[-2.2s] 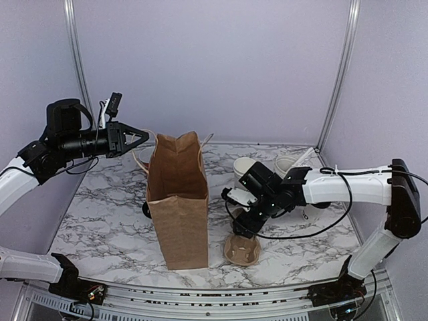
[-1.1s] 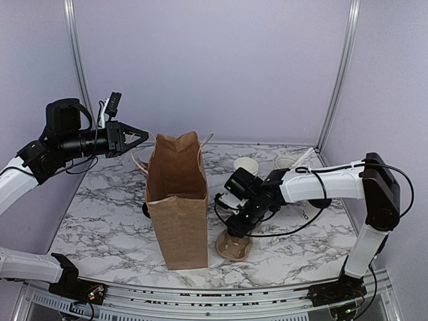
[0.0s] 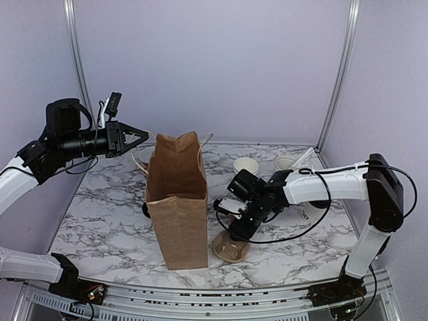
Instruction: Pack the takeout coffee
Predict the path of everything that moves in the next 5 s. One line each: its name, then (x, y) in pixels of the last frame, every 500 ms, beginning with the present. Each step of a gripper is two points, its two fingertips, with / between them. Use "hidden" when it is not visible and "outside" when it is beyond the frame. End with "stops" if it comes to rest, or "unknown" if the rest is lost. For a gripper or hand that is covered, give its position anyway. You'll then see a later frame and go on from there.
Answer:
brown paper bag: (179, 201) (179, 201) (179, 199) (173, 202) (176, 203) (186, 203) (194, 210) stops
brown pulp cup carrier: (235, 237) (234, 238) (231, 234) (235, 215) (246, 187) (262, 142) (256, 129) (224, 163) (220, 181) (213, 190) (203, 193)
robot's left gripper: (146, 137)/(147, 136) (146, 137)/(148, 136) (146, 130)/(146, 129) (147, 128)/(147, 128) (152, 130)/(152, 130) (169, 129)/(169, 129) (182, 133)/(182, 133) (184, 133)/(184, 133) (184, 126)/(184, 126) (183, 129)/(183, 129) (173, 131)/(178, 130)
robot's right gripper: (233, 239)/(240, 229) (233, 241)/(240, 231) (233, 233)/(237, 227) (237, 213)/(241, 207) (252, 184)/(256, 178) (272, 135)/(277, 131) (264, 108)/(268, 103) (230, 154)/(232, 147) (225, 172)/(226, 165) (218, 181)/(221, 176) (207, 186)/(211, 181)

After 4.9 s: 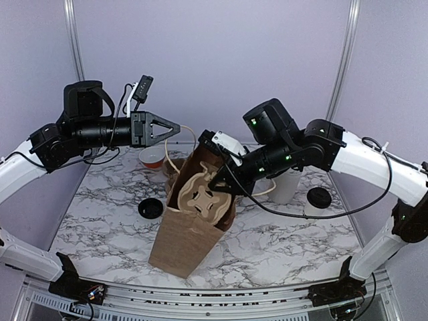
brown paper bag: (193, 211) (189, 211) (185, 211) stops
brown pulp cup carrier: (205, 194) (195, 189) (188, 192) (186, 194) (185, 196) (185, 197) (185, 199) (186, 201) (189, 211) (192, 220) (191, 219)
robot's left gripper: (177, 130)/(179, 129) (148, 131)/(155, 130) (134, 177)/(143, 176) (147, 218)/(155, 217) (161, 231)/(168, 230) (164, 227)/(172, 227) (163, 228)/(170, 228) (163, 229)/(170, 228) (162, 228)/(170, 228) (162, 228)/(170, 228) (161, 225)/(169, 225)
robot's right gripper: (210, 187)/(213, 182) (200, 182)/(204, 178) (193, 184)/(196, 180) (191, 189)/(194, 185) (190, 189)/(193, 185) (192, 191)/(195, 187) (189, 191)/(192, 186) (189, 192)/(194, 184) (187, 192)/(195, 178) (186, 190)/(195, 174) (179, 183)/(194, 161)

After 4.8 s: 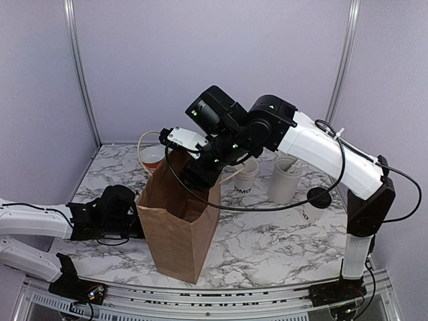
robot's left gripper: (161, 228)/(169, 228) (160, 220)/(168, 221) (150, 200)/(159, 200) (132, 177)/(142, 176) (118, 151)/(129, 148) (113, 143)/(125, 139) (110, 142)/(121, 139) (109, 143)/(120, 139) (111, 143)/(122, 140) (111, 140)/(122, 137) (113, 140)/(123, 137)
robot's right gripper: (182, 185)/(195, 167) (176, 166)/(196, 142) (188, 132)/(214, 113) (252, 110)/(281, 105) (291, 146)/(320, 149) (318, 169)/(342, 178) (312, 183)/(333, 188) (311, 187)/(332, 191) (312, 191)/(329, 194) stops

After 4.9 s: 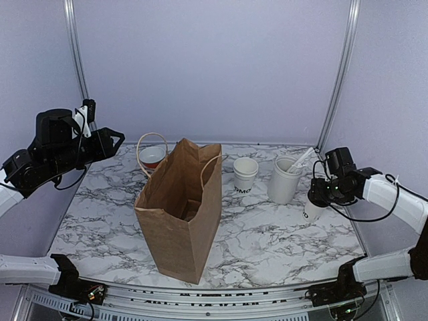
brown paper bag: (182, 210) (182, 210) (182, 210) (182, 210) (182, 210) (183, 210) (200, 208) (235, 204) stops
white coffee cup with black lid: (316, 204) (317, 205) (325, 191) (326, 165) (319, 141) (291, 124) (257, 107) (238, 101) (232, 127) (236, 143) (235, 165)
robot's left gripper: (112, 140)/(123, 137) (119, 135)/(129, 132) (133, 135)/(143, 133) (132, 159)/(142, 158) (136, 222)/(145, 223) (144, 256)/(153, 257) (171, 263)/(180, 266) (200, 255)/(209, 258) (201, 250)/(210, 253) (199, 247)/(208, 251) (197, 249)/(206, 253)
robot's right gripper: (311, 193)/(330, 195) (312, 193)/(329, 195) (321, 178)/(338, 181) (331, 150)/(349, 155) (321, 126)/(339, 131) (292, 110)/(309, 113) (255, 93)/(273, 93) (241, 86)/(260, 85) (229, 113)/(250, 108) (232, 129)/(254, 124) (229, 151)/(251, 144)

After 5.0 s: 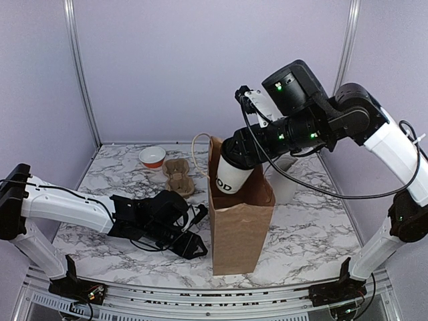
brown paper bag: (237, 204) (240, 205) (246, 207) (240, 205) (242, 208) (244, 209) (244, 210) (245, 213) (244, 214) (248, 212) (250, 209)
white coffee cup with black lid: (235, 167) (238, 188) (243, 194) (240, 211) hidden hidden hidden (243, 205) (245, 213) hidden hidden
robot's left gripper: (197, 249)/(206, 253) (196, 248)/(205, 252) (190, 234)/(199, 238) (176, 194)/(185, 195) (172, 165)/(182, 165) (190, 139)/(199, 137) (208, 146)/(208, 146) (213, 160)/(213, 160) (206, 162)/(206, 162) (206, 158)/(206, 158) (206, 158)/(207, 158)
robot's right gripper: (229, 152)/(251, 145) (228, 180)/(249, 171) (229, 187)/(249, 179) (219, 214)/(238, 202) (225, 211)/(244, 200) (225, 209)/(244, 198) (226, 209)/(246, 199) (230, 203)/(249, 193) (229, 212)/(248, 202) (238, 222)/(256, 211) (239, 233)/(256, 222)

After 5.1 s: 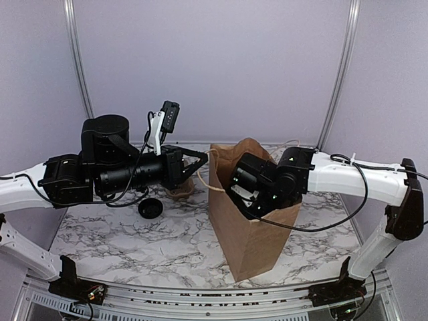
robot's left gripper: (206, 158)/(207, 158) (206, 158)/(206, 158) (206, 158)/(206, 158) (206, 157)/(206, 157) (205, 156)/(206, 156) (206, 156)/(206, 157) (205, 156)/(206, 156) (203, 154)/(208, 155) (190, 143)/(208, 146) (167, 131)/(192, 130) (154, 140)/(181, 138)
robot's right gripper: (239, 234)/(256, 223) (239, 233)/(256, 222) (236, 226)/(256, 214) (233, 222)/(256, 208) (230, 211)/(254, 197) (226, 197)/(251, 185) (218, 171)/(243, 161) (218, 127)/(245, 120) (261, 93)/(288, 94) (295, 126)/(314, 131) (306, 145)/(316, 150)

